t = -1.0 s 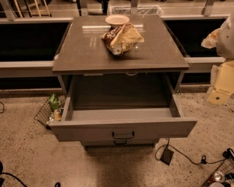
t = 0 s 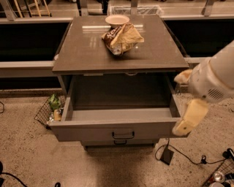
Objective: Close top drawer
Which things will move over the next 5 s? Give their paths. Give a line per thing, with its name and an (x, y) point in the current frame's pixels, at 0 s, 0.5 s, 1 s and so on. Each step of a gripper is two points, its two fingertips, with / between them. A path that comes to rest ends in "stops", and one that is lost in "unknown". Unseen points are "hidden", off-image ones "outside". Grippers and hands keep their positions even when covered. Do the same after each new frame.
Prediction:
grey top drawer: (122, 107) (122, 107) (122, 107) (122, 107) (122, 107) (122, 107) (122, 107) (122, 107) (122, 107) (122, 104) (122, 100)
robot gripper: (175, 79)/(176, 133) (163, 92)/(164, 143) (161, 92)/(162, 144) (151, 116)/(153, 149) (149, 141)/(150, 148) (153, 143)/(154, 147) (155, 140)/(156, 144) (156, 138)/(157, 141) (156, 138)/(158, 141) (160, 127)/(160, 152) (161, 118)/(161, 155)

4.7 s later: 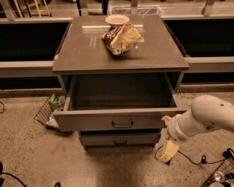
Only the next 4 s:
grey top drawer: (122, 101) (122, 100) (122, 99) (121, 98) (121, 95) (121, 92) (121, 90) stops
robot gripper: (163, 118)/(162, 160) (160, 118)/(160, 153) (159, 116)/(159, 139) (159, 113)/(159, 122) (157, 109)/(158, 112) (155, 105)/(155, 108) (153, 102)/(154, 104) (153, 97)/(155, 115) (154, 92)/(157, 125)

